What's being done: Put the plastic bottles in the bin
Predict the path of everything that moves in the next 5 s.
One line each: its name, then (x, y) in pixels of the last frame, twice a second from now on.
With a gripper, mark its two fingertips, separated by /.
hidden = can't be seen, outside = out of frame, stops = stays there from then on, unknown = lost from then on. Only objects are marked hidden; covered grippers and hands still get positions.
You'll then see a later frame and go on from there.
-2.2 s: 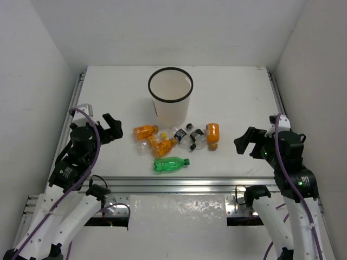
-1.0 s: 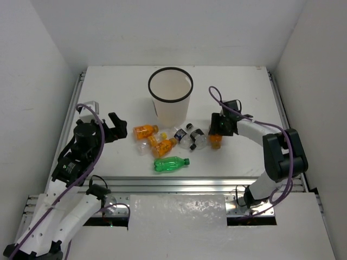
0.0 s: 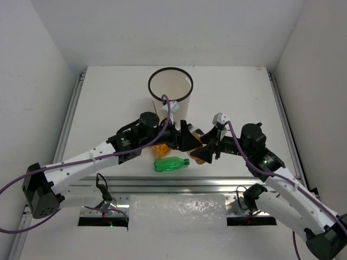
orange juice bottle: (196, 148) (183, 101) (167, 81) hidden hidden hidden hidden hidden hidden hidden hidden
clear bottle with black label: (198, 136) (198, 136) (198, 136) (198, 134) (199, 132) (197, 134) (181, 110) (162, 75) (169, 100) hidden hidden
clear bottle with blue label: (183, 138) (183, 138) (183, 138) (183, 138) (183, 139) (183, 139) (183, 139) (183, 139) (184, 138) (191, 131) (197, 126)
robot's left gripper: (191, 141)/(201, 144) (186, 116)/(196, 117) (153, 59)/(165, 55) (149, 79)/(169, 75) (147, 108)/(166, 108) (190, 131)/(202, 136) (192, 114)/(198, 115) (162, 60)/(169, 58) (150, 72)/(170, 68) (142, 110)/(160, 109) (179, 126)/(193, 129)
robot's right gripper: (191, 152)/(195, 142) (199, 140)/(214, 129) (205, 140)/(223, 136) (196, 133)/(208, 130) (208, 141)/(213, 140) (195, 148)/(198, 143) (198, 141)/(210, 132) (198, 145)/(214, 141) (186, 145)/(195, 141) (198, 146)/(202, 145) (203, 141)/(207, 139)

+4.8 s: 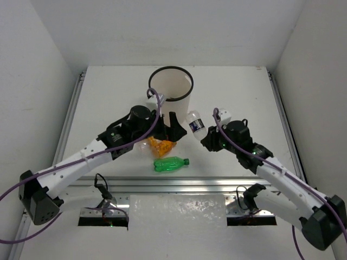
clear bottle with blue label: (197, 127) (197, 126) (196, 118) (169, 81) hidden hidden hidden hidden hidden hidden hidden
green plastic bottle: (170, 164) (170, 164) (170, 164) (170, 164) (170, 164) (169, 165) (171, 157) (178, 102) (171, 78) (168, 90) (168, 92)
robot's left gripper: (170, 127)/(186, 131) (184, 126)/(198, 128) (196, 116)/(204, 117) (155, 58)/(175, 53) (136, 80)/(157, 76) (121, 113)/(142, 112) (133, 124)/(151, 125) (131, 129)/(149, 128) (132, 134)/(150, 134) (158, 141)/(176, 145) (163, 148)/(173, 152)
robot's right gripper: (202, 141)/(206, 139) (202, 143)/(206, 140) (199, 144)/(212, 135) (199, 153)/(213, 149) (179, 177)/(186, 159) (171, 168)/(173, 152) (176, 171)/(179, 160) (180, 97)/(190, 90) (165, 81)/(182, 72) (198, 111)/(217, 102) (206, 133)/(224, 125)

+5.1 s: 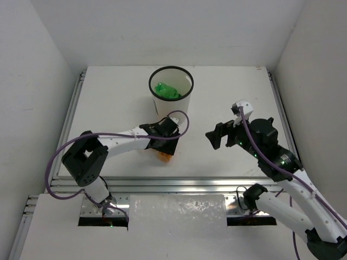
orange juice bottle: (167, 150) (179, 153) (190, 154) (192, 133) (181, 99) (182, 87) stops
clear bottle with yellow cap: (150, 143) hidden hidden hidden (150, 143) (150, 143) (152, 143) (162, 145) (182, 140) (190, 118) (186, 85)
robot's left gripper: (164, 149)/(173, 152) (174, 154)/(182, 157) (189, 153)/(192, 159) (157, 134)/(175, 135) (127, 142)/(146, 137) (141, 135)/(160, 140) (142, 137)/(157, 146) (156, 153)/(159, 154) (179, 144)/(183, 148) (181, 134)/(191, 145) (131, 130)/(149, 120)
robot's right gripper: (207, 133)/(224, 125) (203, 147)/(218, 145) (192, 145)/(196, 143) (199, 112)/(204, 111) (171, 66)/(184, 62) (180, 87)/(198, 78) (190, 114)/(207, 105) (193, 115)/(210, 107) (192, 137)/(205, 131) (187, 130)/(190, 128) (178, 61)/(186, 59)

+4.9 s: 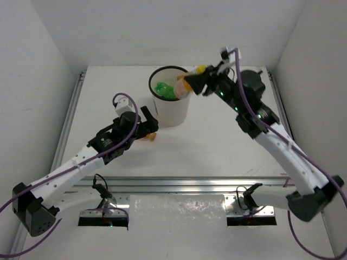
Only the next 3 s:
clear bottle with yellow cap: (188, 83) (181, 90) (177, 95) stops
orange juice bottle: (144, 134) (145, 131) (145, 131) (140, 128) (155, 79) (162, 82) (163, 91)
robot's left gripper: (139, 128)/(157, 121) (130, 135)/(145, 122) (133, 136)/(146, 124) (136, 128)/(141, 124) (143, 69)/(152, 67) (153, 75)/(173, 76) (94, 111)/(116, 104)
robot's right gripper: (188, 76)/(195, 74) (163, 74)/(180, 68) (187, 85)/(206, 77) (196, 119)/(213, 109) (210, 125)/(228, 117) (212, 126)/(231, 119) (236, 132)/(259, 129)

